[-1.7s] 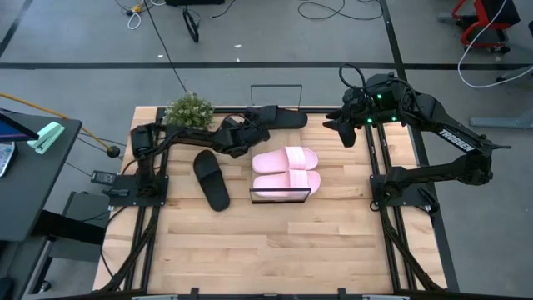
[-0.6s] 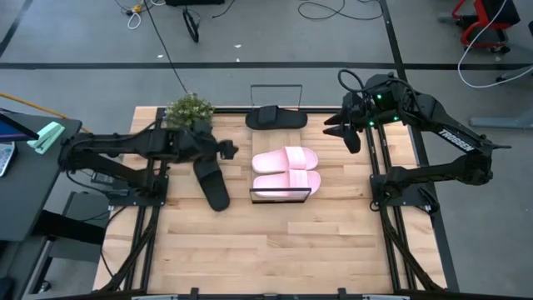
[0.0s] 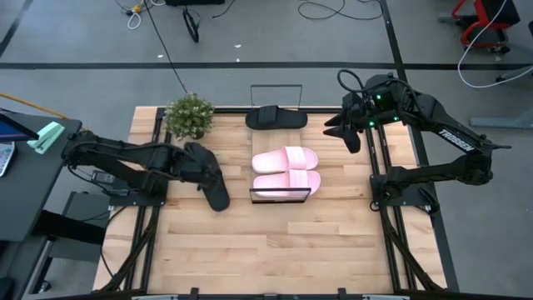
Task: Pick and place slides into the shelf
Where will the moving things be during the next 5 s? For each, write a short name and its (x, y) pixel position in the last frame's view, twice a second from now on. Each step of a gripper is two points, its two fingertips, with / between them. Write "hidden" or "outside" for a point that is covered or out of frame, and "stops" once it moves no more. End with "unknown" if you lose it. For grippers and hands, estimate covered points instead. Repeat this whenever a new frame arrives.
robot's left gripper: (196, 165)/(214, 177) (191, 167)/(202, 186) (191, 165)/(200, 184) (192, 150)/(200, 166) (197, 147)/(203, 163) (202, 155)/(206, 170) (202, 154)/(207, 169) (203, 159)/(210, 171) (207, 168)/(214, 177) (210, 172)/(214, 176) (215, 170)/(217, 171)
robot's right gripper: (323, 133)/(325, 125) (322, 132)/(325, 126) (312, 146)/(315, 139) (308, 154)/(310, 147) (305, 154)/(307, 147) (299, 152)/(301, 144) stops

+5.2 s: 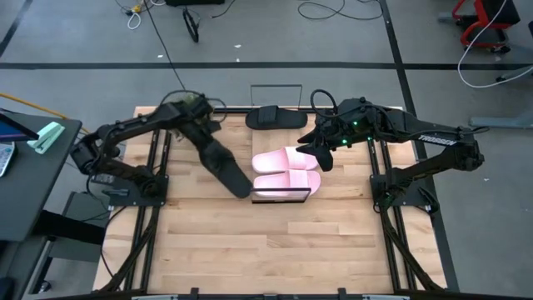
black slide sandal: (227, 169) (221, 152) (238, 129) (251, 129) (264, 128) (275, 129) (276, 135) (274, 137) stops
robot's left gripper: (221, 160)/(222, 161) (217, 143)/(218, 144) (230, 122)/(232, 122) (243, 100)/(246, 98) (262, 116)/(265, 115) (270, 126)/(273, 124) (271, 130)/(275, 129) (269, 135)/(272, 133) (269, 135)/(273, 133) (269, 135)/(273, 134) (264, 135)/(273, 131)

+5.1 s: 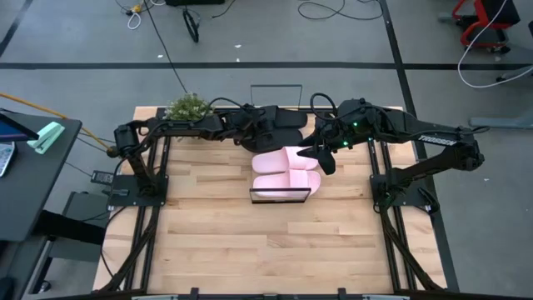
robot's left gripper: (263, 135)/(273, 131) (261, 137)/(272, 132) (262, 136)/(274, 131) (261, 138)/(274, 134) (266, 140)/(278, 136) (263, 141)/(276, 136) (260, 141)/(271, 137) (254, 136)/(265, 133) (248, 129)/(260, 129) (251, 141)/(257, 143) (236, 152)/(237, 161)
robot's right gripper: (298, 154)/(298, 146) (298, 154)/(298, 146) (298, 154)/(298, 146) (298, 154)/(298, 146) (298, 159)/(298, 151) (298, 159)/(298, 151) (298, 159)/(298, 151) (298, 159)/(298, 151) (303, 158)/(304, 150) (321, 151)/(323, 143) (333, 157)/(336, 151)

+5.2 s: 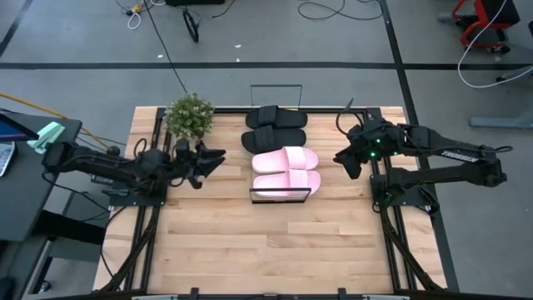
robot's left gripper: (227, 152)/(227, 159) (209, 159)/(209, 159) (197, 157)/(197, 157) (193, 152)/(193, 153) (206, 163)/(206, 163) stops
robot's right gripper: (333, 160)/(336, 156) (335, 155)/(335, 155) (335, 155)/(335, 155) (335, 155)/(335, 155) (335, 155)/(335, 155) (340, 155)/(340, 154) (357, 156)/(357, 156) (347, 159)/(347, 159) (336, 162)/(336, 162) (333, 173)/(333, 173) (331, 176)/(331, 175)

